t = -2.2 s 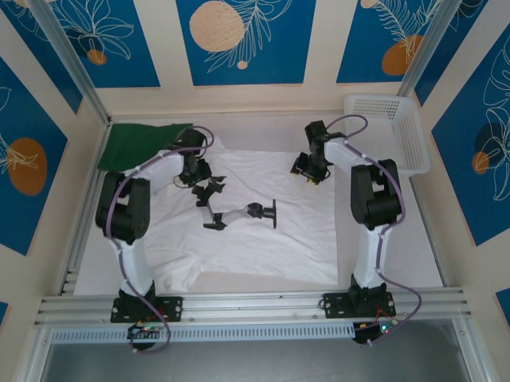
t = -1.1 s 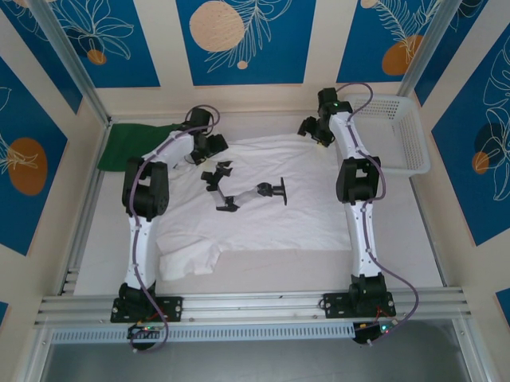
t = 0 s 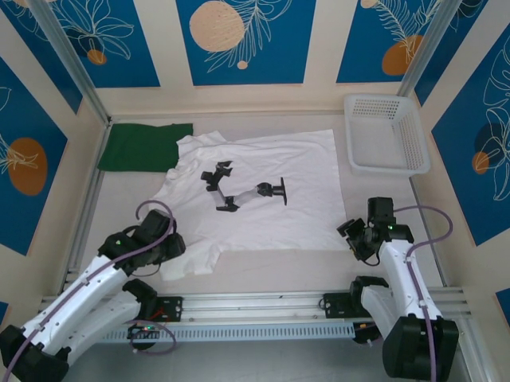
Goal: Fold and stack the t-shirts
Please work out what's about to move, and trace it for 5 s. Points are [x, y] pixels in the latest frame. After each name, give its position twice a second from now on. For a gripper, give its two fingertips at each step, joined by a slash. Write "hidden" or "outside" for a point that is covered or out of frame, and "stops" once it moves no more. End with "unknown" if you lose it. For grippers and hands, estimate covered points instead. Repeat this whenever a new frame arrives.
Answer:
robot's left gripper: [167, 250]/[179, 245] [163, 272]/[173, 267] [165, 274]/[174, 270] [166, 271]/[180, 266] [170, 258]/[185, 253] [161, 273]/[173, 269] [161, 279]/[171, 274] [163, 280]/[171, 276] [169, 277]/[173, 275] [173, 271]/[173, 271] [186, 237]/[186, 237]
robot's right gripper: [342, 233]/[352, 247] [346, 233]/[353, 249] [345, 235]/[351, 249] [344, 238]/[351, 250] [345, 244]/[351, 255] [346, 249]/[347, 252] [346, 249]/[347, 251] [344, 247]/[346, 249] [344, 242]/[346, 244] [349, 248]/[350, 248] [354, 232]/[354, 232]

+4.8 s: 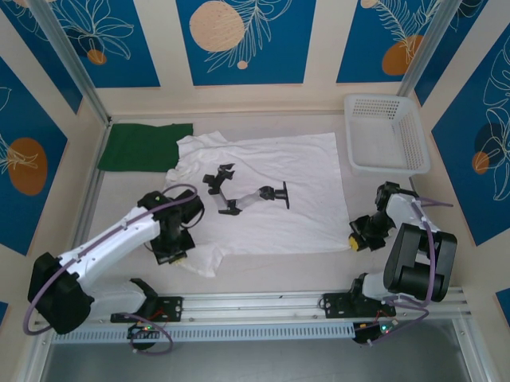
white printed t-shirt: [251, 200] [250, 185] [253, 181] [253, 180] [253, 180] [251, 181] [245, 185] [243, 187] [244, 189] [245, 201] [244, 208]
robot's left gripper: [177, 260]/[177, 260] [190, 199]/[190, 199] [191, 165]/[191, 165] [170, 162]/[185, 156] [179, 203]/[186, 200] [165, 221]/[174, 218] [149, 227]/[161, 224] [171, 204]/[175, 202] [168, 223]/[173, 221] [165, 241]/[170, 239] [155, 265]/[162, 260]
robot's right gripper: [353, 247]/[353, 247] [354, 212]/[354, 212] [349, 196]/[349, 196] [347, 176]/[358, 188] [332, 208]/[339, 215] [330, 214]/[342, 226] [332, 215]/[346, 229] [325, 217]/[327, 219] [324, 226]/[331, 233] [333, 239]/[342, 250] [337, 237]/[353, 253]

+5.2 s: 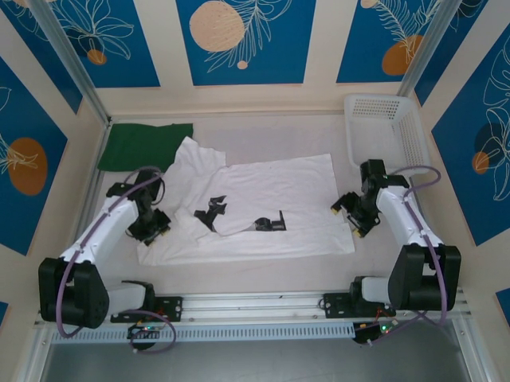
robot's left gripper: [154, 242]/[161, 236] [164, 226]/[168, 224] [167, 233]/[170, 230] [167, 235]/[170, 232] [167, 235]/[171, 232] [167, 235]/[170, 232] [166, 235]/[169, 233] [154, 229]/[161, 225] [179, 234]/[186, 231] [168, 257]/[175, 253] [154, 264]/[164, 259]
robot's right gripper: [337, 214]/[354, 231] [224, 208]/[235, 206] [193, 235]/[204, 228] [194, 241]/[205, 232] [201, 237]/[206, 233] [206, 225]/[207, 224] [227, 210]/[227, 209] [240, 198]/[254, 199] [301, 235]/[310, 240] [313, 248]/[320, 253] [314, 256]/[323, 263]

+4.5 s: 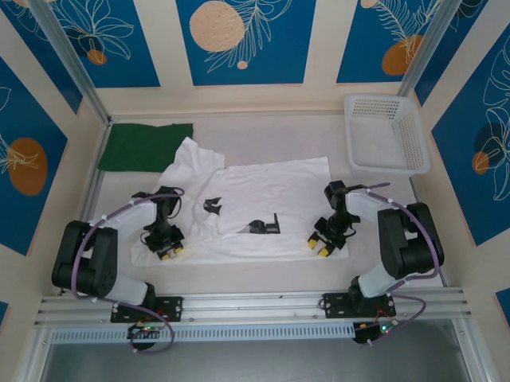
robot's left gripper: [168, 257]/[175, 253] [154, 264]/[164, 260] [179, 156]/[195, 150] [188, 135]/[201, 133] [180, 136]/[195, 134] [187, 139]/[197, 137] [191, 140]/[196, 140] [191, 141]/[200, 141] [192, 141]/[196, 142] [196, 141]/[196, 141] [196, 133]/[196, 133]
robot's right gripper: [313, 248]/[320, 253] [313, 256]/[322, 262] [311, 187]/[326, 204] [293, 166]/[309, 176] [285, 164]/[302, 174] [282, 167]/[298, 176] [286, 168]/[301, 177] [289, 169]/[303, 179] [290, 169]/[304, 178] [293, 165]/[305, 174] [308, 154]/[319, 161]

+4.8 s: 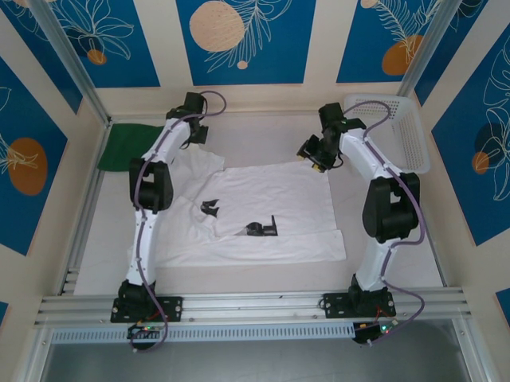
white printed t-shirt: [237, 213] [237, 213] [237, 213] [237, 213] [237, 213] [237, 213] [237, 215] [237, 219] [237, 223] stops
robot's left gripper: [195, 138]/[195, 138] [199, 137]/[199, 137] [199, 145]/[199, 145] [199, 145]/[199, 145] [198, 145]/[198, 145] [195, 145]/[195, 145] [190, 150]/[190, 150] [169, 172]/[169, 172] [157, 186]/[157, 186] [120, 216]/[139, 207] [147, 195]/[168, 189]
robot's right gripper: [302, 158]/[313, 166] [312, 151]/[324, 158] [318, 153]/[329, 157] [318, 154]/[326, 157] [322, 158]/[322, 158] [321, 155]/[321, 155] [325, 161]/[325, 161] [332, 178]/[332, 178] [335, 188]/[335, 188] [334, 195]/[344, 201] [315, 181]/[324, 185]

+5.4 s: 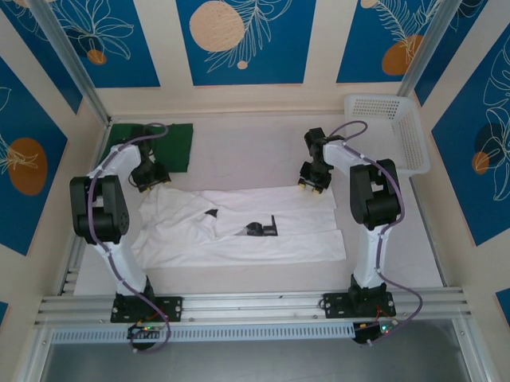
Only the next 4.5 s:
robot's left gripper: [151, 189]/[165, 184] [162, 186]/[163, 186] [147, 189]/[147, 189] [130, 178]/[140, 173] [180, 179]/[185, 176] [179, 192]/[184, 190] stops
robot's right gripper: [305, 186]/[314, 190] [306, 185]/[314, 188] [312, 184]/[320, 189] [308, 176]/[320, 184] [228, 167]/[239, 170] [203, 183]/[213, 184] [201, 189]/[209, 189] [204, 191]/[205, 191] [206, 195]/[206, 195] [211, 205]/[212, 205]

